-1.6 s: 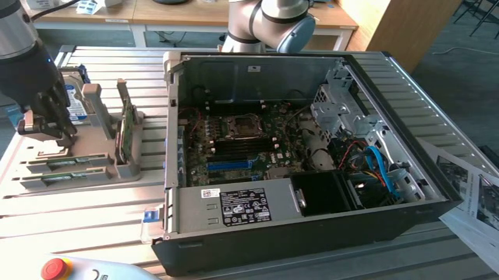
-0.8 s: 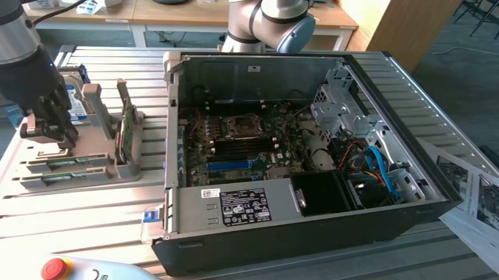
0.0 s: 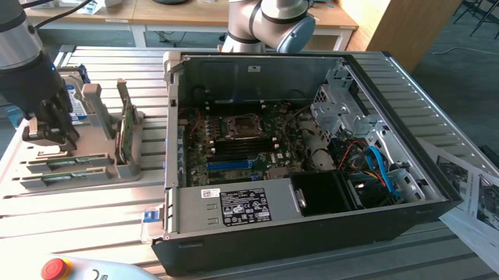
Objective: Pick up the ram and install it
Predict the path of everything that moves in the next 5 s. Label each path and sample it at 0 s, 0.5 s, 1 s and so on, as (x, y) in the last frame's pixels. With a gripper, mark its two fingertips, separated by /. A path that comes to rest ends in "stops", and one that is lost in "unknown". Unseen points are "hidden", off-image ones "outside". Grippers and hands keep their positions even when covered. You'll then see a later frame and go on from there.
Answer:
gripper: (73, 141)/(71, 150) (74, 142)/(71, 151) (74, 143)/(72, 153) (75, 144)/(73, 154) (76, 146)/(73, 155) (76, 147)/(74, 157) stops

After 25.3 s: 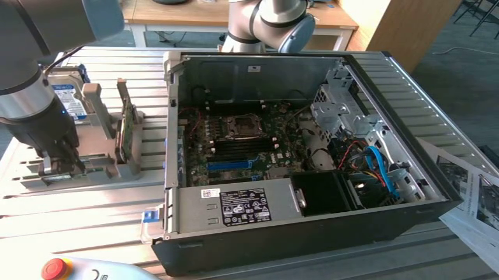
green RAM stick: (64, 176) (62, 174) (61, 172) (59, 169) (57, 167) (56, 166) (54, 164) (52, 162) (51, 159) (48, 157) (46, 156)
gripper: (79, 172)/(79, 173) (78, 170)/(77, 171) (76, 168)/(76, 169) (74, 165)/(74, 166) (73, 163)/(72, 164) (71, 161)/(71, 162) (70, 160)/(70, 160) (69, 158)/(69, 159) (67, 156)/(67, 156) (65, 153)/(65, 154) (63, 150)/(63, 150)

